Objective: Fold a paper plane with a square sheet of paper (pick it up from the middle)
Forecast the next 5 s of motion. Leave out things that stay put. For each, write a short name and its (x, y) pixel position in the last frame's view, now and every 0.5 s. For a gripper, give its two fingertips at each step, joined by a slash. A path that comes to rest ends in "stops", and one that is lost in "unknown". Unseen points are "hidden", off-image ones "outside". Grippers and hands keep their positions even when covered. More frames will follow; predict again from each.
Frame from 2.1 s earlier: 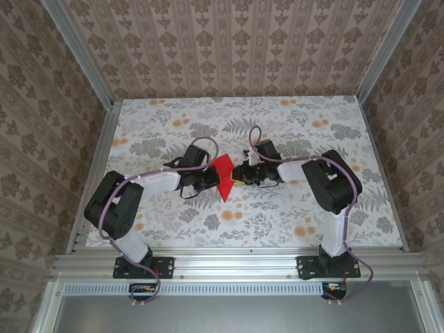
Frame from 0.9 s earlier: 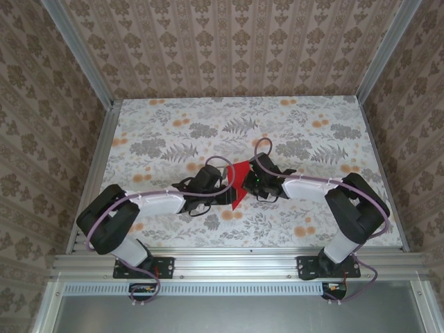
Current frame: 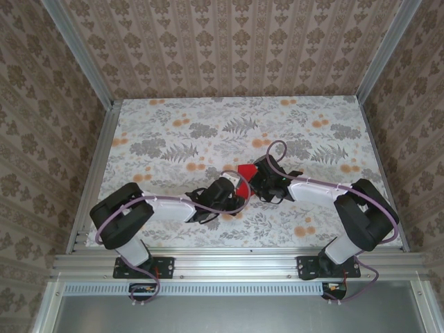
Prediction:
robot's left gripper: (236, 198)/(242, 201) (238, 195)/(243, 197) (237, 195)/(245, 199) (236, 191)/(246, 198) (235, 194)/(244, 201) (239, 193)/(244, 196) (241, 193)/(241, 194) (241, 195)/(241, 195) (239, 192)/(239, 192) stops
robot's right gripper: (251, 187)/(252, 188) (251, 187)/(251, 187) (251, 187)/(251, 187) (253, 187)/(253, 187) (251, 187)/(251, 187) (249, 187)/(250, 188) (249, 172)/(255, 179) (248, 174)/(254, 178) (247, 179)/(253, 182) stops

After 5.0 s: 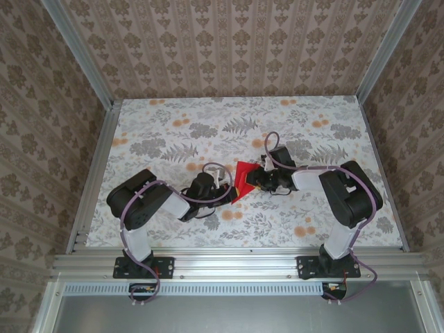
robot's left gripper: (237, 192)/(238, 192) (237, 192)/(240, 190) (237, 188)/(242, 186) (238, 187)/(244, 185) (225, 184)/(233, 181) (224, 185)/(231, 182) (230, 189)/(237, 188) (231, 189)/(237, 189) (232, 191)/(236, 190) (231, 190)/(236, 190) (225, 185)/(229, 184)

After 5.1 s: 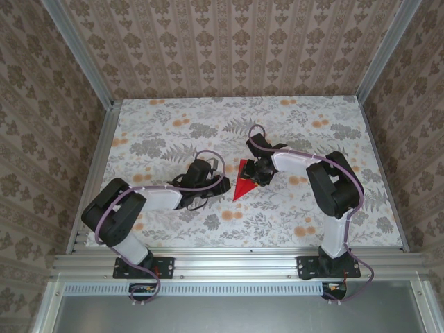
robot's left gripper: (225, 185)/(229, 184) (235, 189)/(237, 189) (241, 188)/(243, 187) (240, 189)/(242, 189) (240, 190)/(242, 189) (240, 190)/(242, 189) (240, 190)/(241, 190) (239, 191)/(240, 191) (236, 190)/(239, 189) (231, 188)/(234, 188) (236, 193)/(238, 192)

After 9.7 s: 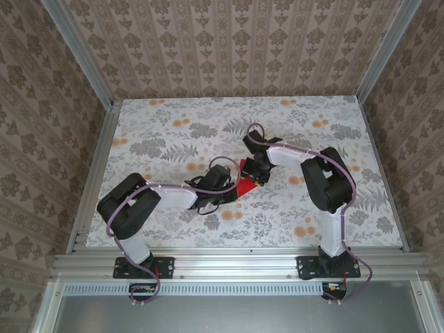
robot's right gripper: (246, 181)/(256, 185) (243, 176)/(255, 181) (244, 170)/(251, 173) (242, 178)/(245, 179) (244, 179)/(246, 179) (246, 176)/(248, 177) stops

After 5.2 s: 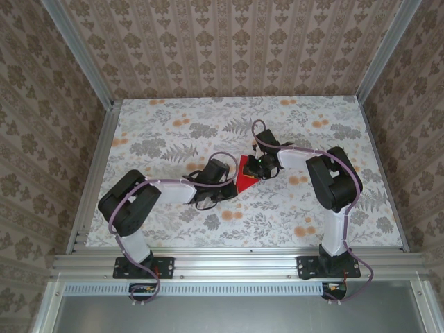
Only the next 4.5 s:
robot's left gripper: (234, 193)/(235, 192) (234, 194)/(235, 193) (228, 196)/(229, 195) (238, 182)/(239, 182) (238, 186)/(238, 186) stops
robot's right gripper: (245, 174)/(247, 175) (245, 174)/(248, 175) (245, 174)/(248, 175) (245, 174)/(247, 175) (244, 173)/(247, 175) (244, 180)/(245, 180) (244, 179)/(244, 180) (249, 169)/(250, 169) (263, 153)/(264, 154) (245, 168)/(246, 168)

